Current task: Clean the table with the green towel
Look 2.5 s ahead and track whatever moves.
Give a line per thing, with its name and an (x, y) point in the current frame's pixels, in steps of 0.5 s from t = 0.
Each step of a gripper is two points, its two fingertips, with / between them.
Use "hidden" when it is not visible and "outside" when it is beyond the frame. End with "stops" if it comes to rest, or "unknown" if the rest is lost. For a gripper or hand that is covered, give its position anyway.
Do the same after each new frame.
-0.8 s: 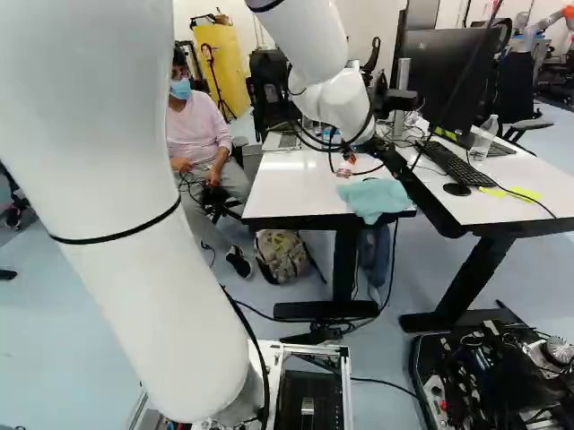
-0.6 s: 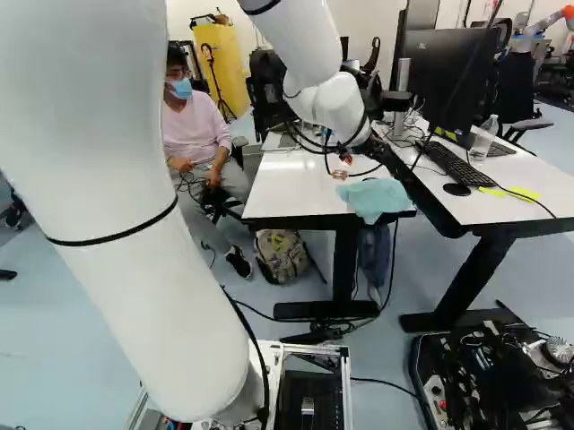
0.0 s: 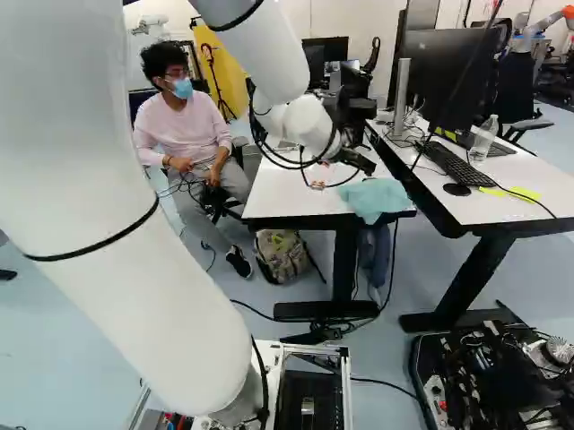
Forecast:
robot's right gripper: (333, 172)/(370, 181) (306, 177)/(343, 183) (279, 184)/(316, 188) (261, 191)/(299, 193) (251, 196)/(290, 196) (248, 197)/(287, 197)

